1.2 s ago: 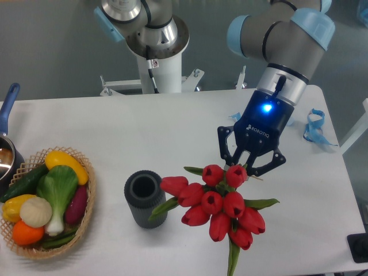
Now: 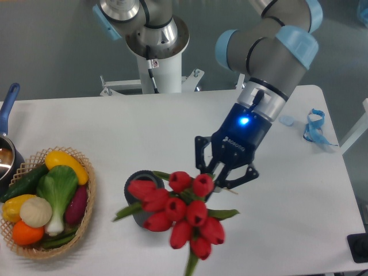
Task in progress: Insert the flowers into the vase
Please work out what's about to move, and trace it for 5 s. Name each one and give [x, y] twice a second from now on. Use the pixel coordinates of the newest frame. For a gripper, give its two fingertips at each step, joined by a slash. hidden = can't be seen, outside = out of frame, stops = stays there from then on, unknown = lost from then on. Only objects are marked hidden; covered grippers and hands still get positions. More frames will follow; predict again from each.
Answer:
red tulip bouquet: [184, 212] [149, 176] [115, 140] [111, 148] [114, 159] [121, 171] [127, 181] [128, 185] [130, 191] stops
gripper: [208, 200]/[201, 195] [160, 184]/[154, 177] [131, 156]/[126, 149] [126, 166]/[122, 159] [127, 173]/[122, 166] [134, 186]/[130, 180] [138, 188]/[133, 181] [138, 191]/[133, 185] [151, 199]/[133, 174] [159, 195]/[137, 165] [189, 185]/[163, 161]

